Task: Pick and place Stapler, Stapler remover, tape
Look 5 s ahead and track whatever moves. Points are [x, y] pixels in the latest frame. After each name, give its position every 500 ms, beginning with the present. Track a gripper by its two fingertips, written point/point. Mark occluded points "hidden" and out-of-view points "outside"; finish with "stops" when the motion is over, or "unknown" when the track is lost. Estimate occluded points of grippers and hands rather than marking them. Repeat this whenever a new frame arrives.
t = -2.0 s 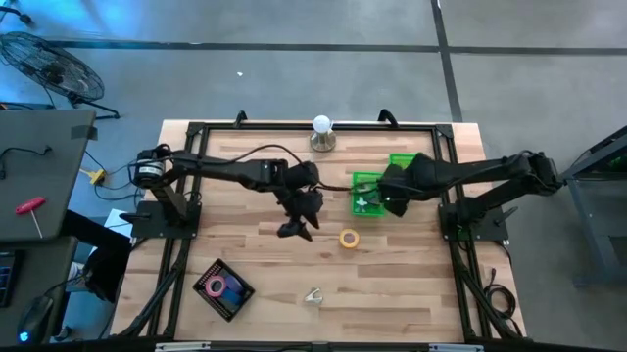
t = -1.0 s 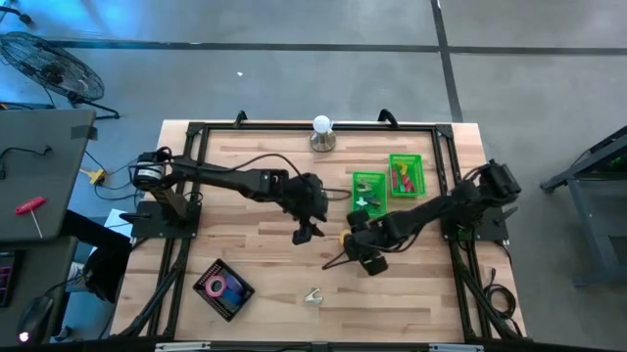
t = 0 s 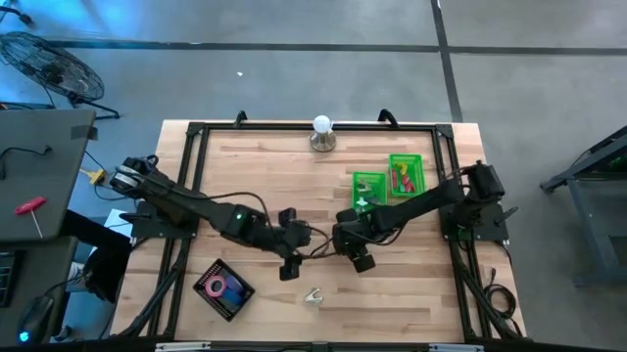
yellow tape roll: hidden hidden hidden [333, 262] [329, 264] [330, 264] [328, 257] [329, 256] [328, 254] [326, 253] [322, 242]
robot's left gripper: [311, 239]/[312, 256] [300, 241]/[304, 258] [290, 226]/[298, 240] [311, 227]/[317, 244] [318, 231]/[322, 249] [323, 236]/[325, 255] [323, 249]/[323, 268] [324, 244]/[326, 263] [325, 236]/[327, 255] [328, 223]/[331, 241] [327, 226]/[328, 229]
robot's right gripper: [347, 250]/[344, 242] [342, 240]/[341, 238] [341, 244]/[341, 241] [334, 274]/[333, 272] [329, 276]/[328, 273] [328, 273]/[327, 270] [327, 267]/[326, 264] [327, 268]/[326, 266] [327, 268]/[326, 266] [328, 269]/[327, 267] [330, 271]/[325, 257]

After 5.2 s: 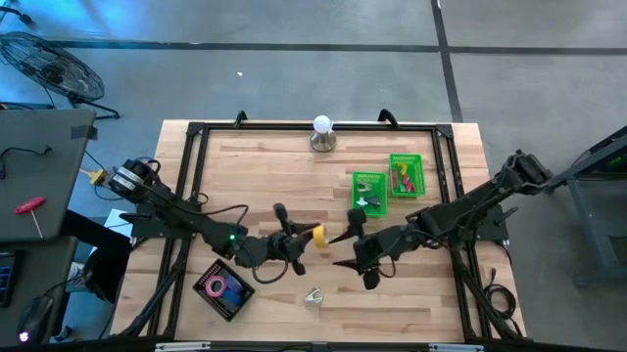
yellow tape roll: [319, 236] [284, 264] [249, 294] [238, 305] [234, 297] [221, 288] hidden hidden hidden hidden [193, 286]
black basket: [223, 289] [223, 289] [223, 289] [223, 289] [218, 289] [207, 287] stops
robot's left gripper: [321, 223]/[322, 225] [280, 236]/[282, 238] [247, 281]/[248, 284] [233, 317]/[233, 320] [234, 291]/[235, 293] [209, 284]/[211, 286] [192, 281]/[193, 283] [187, 283]/[190, 289] [189, 281]/[196, 291] [258, 272]/[262, 285] [286, 260]/[289, 271]
robot's right gripper: [334, 266]/[329, 248] [356, 221]/[360, 206] [355, 224]/[359, 209] [355, 228]/[358, 213] [354, 229]/[357, 213] [354, 229]/[357, 214] [354, 231]/[357, 216] [352, 234]/[354, 220] [352, 234]/[354, 219] [350, 247]/[350, 232] [348, 277]/[343, 262]

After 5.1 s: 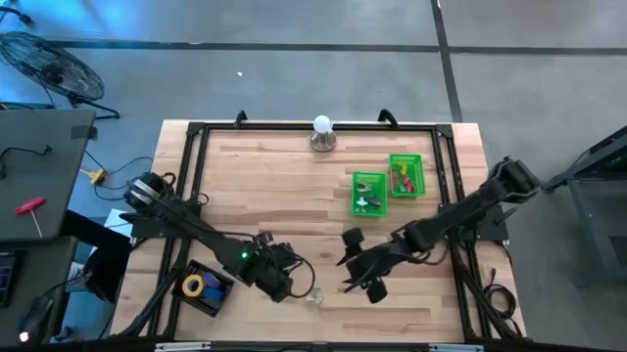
white staple remover: [313, 297] [313, 297] hidden hidden hidden hidden hidden hidden hidden hidden [365, 194]
robot's left gripper: [284, 258]/[288, 270] [267, 251]/[271, 262] [238, 251]/[244, 261] [231, 263]/[238, 273] [235, 268]/[242, 278] [237, 266]/[244, 277] [237, 267]/[244, 277] [248, 268]/[254, 279] [250, 269]/[256, 280] [259, 259]/[264, 270] [278, 209]/[282, 220]
robot's right gripper: [344, 282]/[338, 267] [328, 294]/[319, 282] [316, 300]/[308, 288] [315, 302]/[307, 289] [315, 302]/[309, 290] [314, 295]/[310, 286] [319, 266]/[317, 260] [349, 192]/[350, 186] [359, 192]/[361, 187] [362, 199]/[367, 186] [376, 199]/[379, 182]

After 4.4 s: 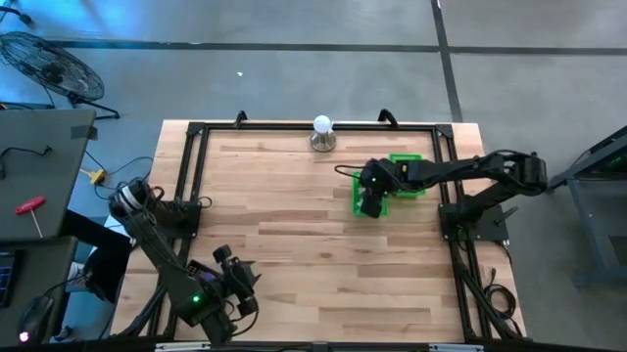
robot's left gripper: [256, 262]/[262, 274] [273, 221]/[279, 231] [288, 182]/[289, 185] [290, 179]/[290, 179] [304, 187]/[304, 187] [249, 173]/[249, 173] [220, 181]/[220, 181] [217, 189]/[217, 189] [224, 207]/[224, 207] [230, 228]/[230, 228] [235, 242]/[235, 242]
robot's right gripper: [362, 197]/[366, 188] [372, 199]/[376, 182] [375, 215]/[372, 197] [344, 228]/[339, 208] [350, 207]/[348, 201] [434, 171]/[434, 170] [466, 171]/[466, 171] [458, 183]/[458, 183] [442, 185]/[442, 185] [423, 191]/[423, 191] [406, 199]/[406, 199]

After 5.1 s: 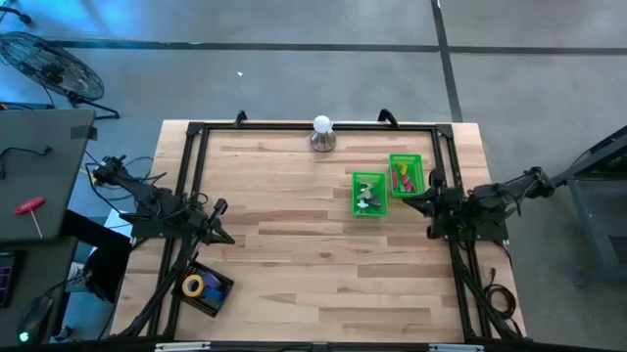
robot's right gripper: [403, 200]/[403, 200] [399, 197]/[399, 197] [397, 194]/[397, 194] [395, 189]/[395, 189] [397, 190]/[397, 190] [400, 191]/[400, 191] [398, 189]/[398, 189] [395, 188]/[395, 188] [395, 183]/[395, 183] stops

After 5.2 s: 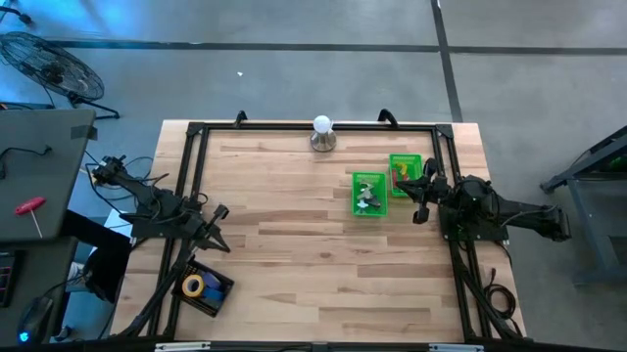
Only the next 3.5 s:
robot's left gripper: [230, 251]/[230, 251] [233, 246]/[233, 246] [247, 213]/[247, 213] [248, 191]/[248, 191] [249, 198]/[249, 198] stops

